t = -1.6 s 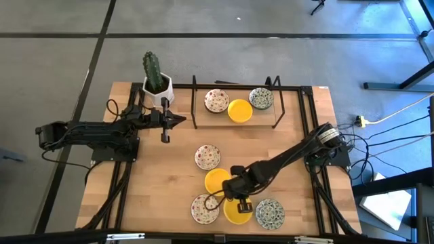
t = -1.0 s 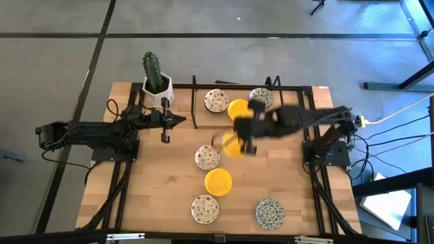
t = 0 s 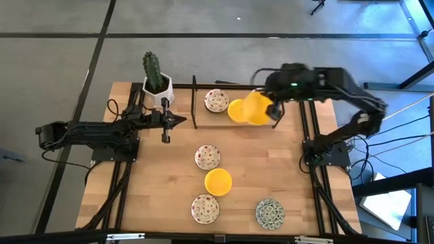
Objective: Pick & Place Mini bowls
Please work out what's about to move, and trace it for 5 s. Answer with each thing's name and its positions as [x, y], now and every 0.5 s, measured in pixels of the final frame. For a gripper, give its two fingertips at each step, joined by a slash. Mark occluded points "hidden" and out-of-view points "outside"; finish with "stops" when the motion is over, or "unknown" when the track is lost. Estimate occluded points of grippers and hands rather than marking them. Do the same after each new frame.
yellow mini bowl: [258, 108] [276, 118] [287, 124] [265, 116] [244, 107] [240, 106] [240, 106] [241, 108] stops
robot's right gripper: [262, 94]/[262, 94] [283, 113]/[283, 113] [288, 109]/[288, 109] [253, 93]/[253, 93] [244, 93]/[244, 93] [244, 96]/[244, 96] [245, 96]/[245, 96] [244, 96]/[245, 96] [246, 99]/[246, 99] [244, 101]/[246, 98] [245, 98]/[249, 93]

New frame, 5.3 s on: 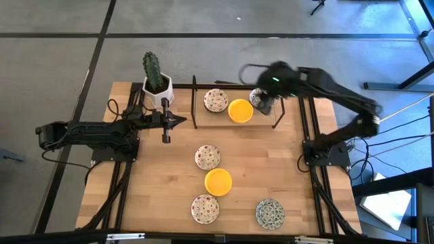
teal patterned mini bowl: [270, 213] [270, 213] [270, 213] [270, 213] [270, 213] [270, 213] [270, 213] [270, 213] [271, 212] [274, 209] [263, 188]
robot's right gripper: [256, 92]/[259, 86] [283, 124]/[285, 119] [271, 170]/[270, 165] [266, 172]/[265, 167] [263, 176]/[262, 171] [264, 194]/[262, 189] [267, 209]/[264, 202] [269, 208]/[263, 196] [268, 207]/[264, 197] [267, 200]/[267, 199] [253, 174]/[253, 174]

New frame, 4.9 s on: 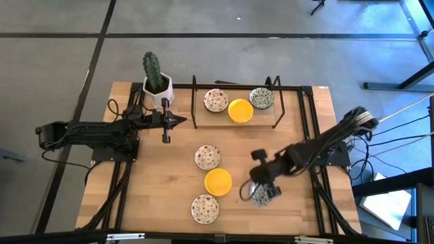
teal patterned mini bowl: [262, 192] [270, 171] [272, 160] [267, 135] [257, 99] [258, 89] [259, 92] [260, 95] stops
robot's right gripper: [253, 181]/[253, 180] [263, 157]/[263, 156] [274, 146]/[274, 145] [271, 126]/[271, 126] [264, 85]/[264, 85] [264, 79]/[264, 79] [263, 84]/[264, 83] [266, 89]/[266, 89] [264, 91]/[265, 89] [264, 90]/[266, 88] [261, 82]/[264, 79]

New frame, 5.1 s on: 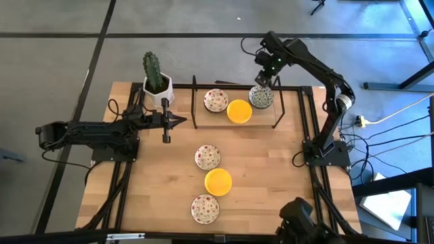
robot's left gripper: [187, 119]/[187, 119] [187, 119]/[187, 119] [187, 119]/[187, 119] [187, 119]/[187, 119] [187, 120]/[187, 120] [186, 119]/[186, 119] [186, 116]/[186, 116] [187, 115]/[187, 115] [200, 144]/[200, 144] [205, 162]/[202, 168] [201, 160]/[196, 169]
robot's right gripper: [260, 78]/[263, 75] [263, 84]/[263, 83] [263, 84]/[263, 83] [267, 90]/[267, 90] [290, 116]/[290, 116] [277, 117]/[277, 117] [275, 134]/[275, 134] [272, 136]/[272, 136] stops

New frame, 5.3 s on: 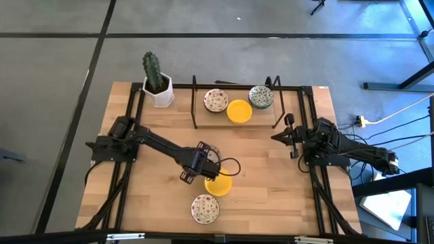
green mini bowl with red floral interior: [207, 157] [207, 157] [208, 157] [203, 154] [195, 147] [187, 144] [193, 113] [211, 96] [218, 97] stops
robot's left gripper: [201, 157]/[196, 166] [201, 156]/[197, 165] [205, 160]/[200, 168] [201, 163]/[201, 163] [199, 157]/[199, 158] [186, 155]/[185, 156] [193, 131]/[193, 132] [214, 101]/[214, 102] [218, 109]/[218, 110] stops

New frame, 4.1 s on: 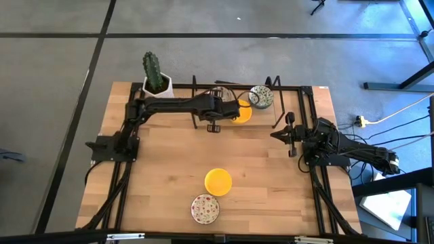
robot's left gripper: [218, 109]/[218, 110] [216, 106]/[216, 106] [216, 107]/[216, 107] [216, 108]/[216, 109] [216, 108]/[216, 110] [216, 107]/[216, 111] [216, 104]/[215, 110] [216, 103]/[215, 110] [230, 96]/[230, 102] [230, 98]/[230, 98] [228, 101]/[228, 101]

